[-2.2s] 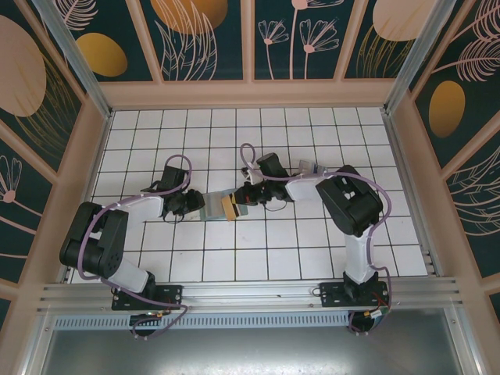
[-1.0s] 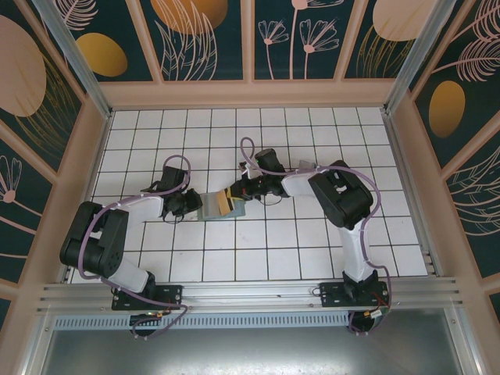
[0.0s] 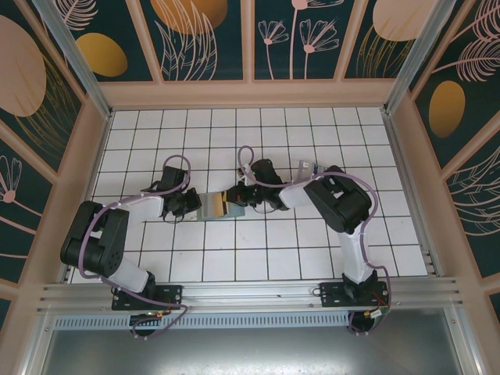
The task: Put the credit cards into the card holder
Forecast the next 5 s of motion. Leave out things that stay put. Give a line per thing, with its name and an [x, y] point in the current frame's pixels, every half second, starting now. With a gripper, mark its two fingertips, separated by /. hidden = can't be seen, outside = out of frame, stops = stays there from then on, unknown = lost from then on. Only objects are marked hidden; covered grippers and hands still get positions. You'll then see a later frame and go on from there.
robot's right gripper: [224, 199]/[225, 199] [221, 196]/[221, 196] [215, 198]/[215, 198] [216, 198]/[220, 199] [222, 198]/[227, 199] [219, 204]/[220, 204] [221, 202]/[225, 203] [227, 205]/[238, 205] [230, 204]/[243, 204] [234, 202]/[251, 203] [237, 206]/[253, 207]

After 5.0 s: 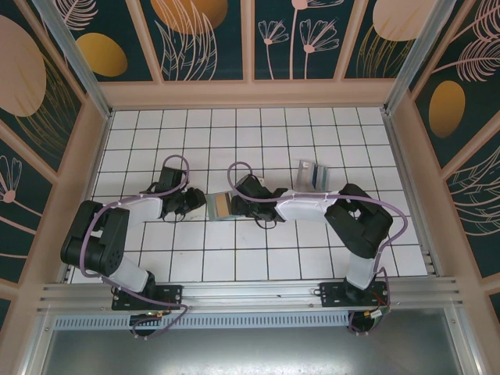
robot's left gripper: [198, 203]/[204, 200] [199, 203]/[204, 199] [199, 202]/[205, 199] [200, 202]/[205, 199] [200, 202]/[206, 199] [200, 202]/[206, 199] [201, 202]/[206, 198] [201, 201]/[207, 198] [201, 201]/[205, 196] [195, 196]/[201, 190] [199, 199]/[206, 195]
robot's right gripper: [237, 206]/[253, 207] [234, 207]/[247, 208] [223, 207]/[235, 208] [215, 202]/[227, 203] [242, 197]/[258, 202] [239, 205]/[251, 210] [238, 206]/[247, 210] [235, 207]/[244, 210] [216, 196]/[226, 197] [212, 197]/[223, 198] [226, 180]/[237, 182]

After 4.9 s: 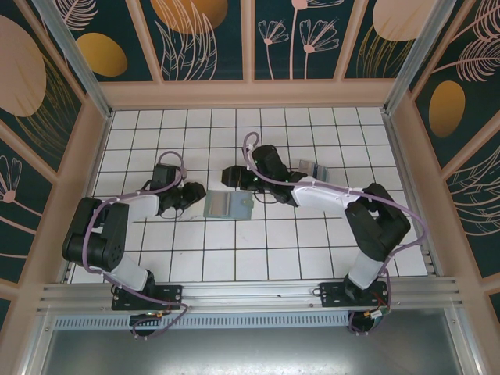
gold credit card with black stripe: [314, 175] hidden [314, 177] [315, 177] [318, 177] [319, 176] [303, 165] [271, 189] [245, 198] [238, 204] [235, 203]
clear card stand with cards: [312, 177] [312, 177] [313, 179] [314, 180] [317, 180] [322, 181] stops
robot's right gripper: [222, 177]/[233, 178] [271, 164]/[287, 167] [307, 168]/[326, 171] [310, 171]/[328, 173] [316, 169]/[327, 170] [321, 169]/[322, 169] [311, 162]/[311, 162] [272, 182]/[273, 182] [250, 192]/[250, 192] [243, 198]/[243, 198] [239, 197]/[239, 197]

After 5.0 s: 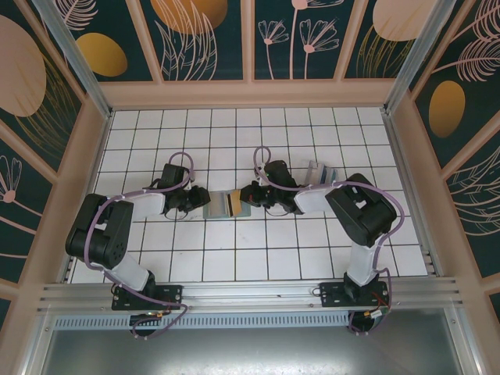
gold credit card with black stripe: [235, 203] [232, 201] [230, 203] [224, 205] stops
robot's right gripper: [239, 197]/[239, 197] [237, 194]/[237, 194] [237, 199]/[237, 199] [230, 198]/[230, 198] [231, 194]/[231, 194] [228, 195]/[229, 195] [228, 196]/[229, 196] [224, 203]/[228, 204] stops

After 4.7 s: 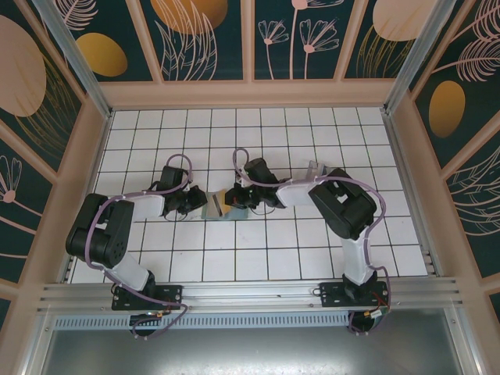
gold credit card with black stripe: [222, 203] [227, 204] [229, 204] [233, 203] [227, 203] [229, 203] [224, 203] [220, 203] stops
robot's right gripper: [225, 202]/[225, 202] [229, 203]/[230, 203] [232, 203]/[233, 203] [235, 203]/[235, 203] [229, 203]/[230, 203] [232, 203]/[233, 203] [225, 203]/[225, 203] [221, 204]/[221, 204] [222, 204]/[226, 206] stops

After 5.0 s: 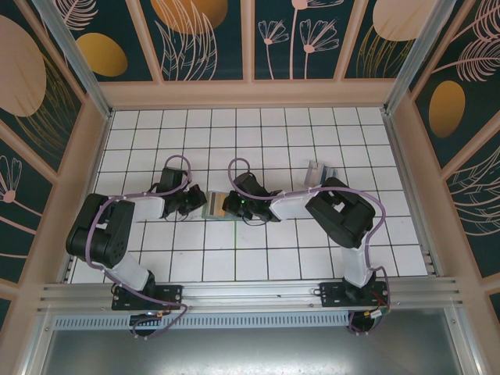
green card holder wallet: [226, 206] [226, 206] [227, 206] [227, 206] [230, 207] [231, 207] [232, 207] [235, 205] [237, 202] [236, 202] [232, 204]
gold credit card with black stripe: [219, 204] [219, 204] [219, 204] [220, 204] [224, 204] [225, 204] [226, 204] [228, 203] [230, 199] [231, 197] hidden
robot's left gripper: [205, 200]/[205, 200] [204, 201]/[206, 199] [201, 205]/[207, 201] [201, 205]/[209, 201] [201, 205]/[208, 201] [202, 205]/[208, 201] [204, 207]/[210, 203] [211, 207]/[217, 204] [215, 197]/[220, 194] [235, 203]/[239, 201] [234, 203]/[239, 201]
robot's right gripper: [225, 206]/[225, 207] [225, 206]/[227, 207] [234, 200]/[247, 201] [239, 200]/[253, 201] [248, 203]/[262, 203] [255, 206]/[267, 208] [267, 211]/[271, 212] [267, 208]/[267, 208] [254, 206]/[254, 206] [252, 205]/[252, 205] [257, 201]/[259, 202]

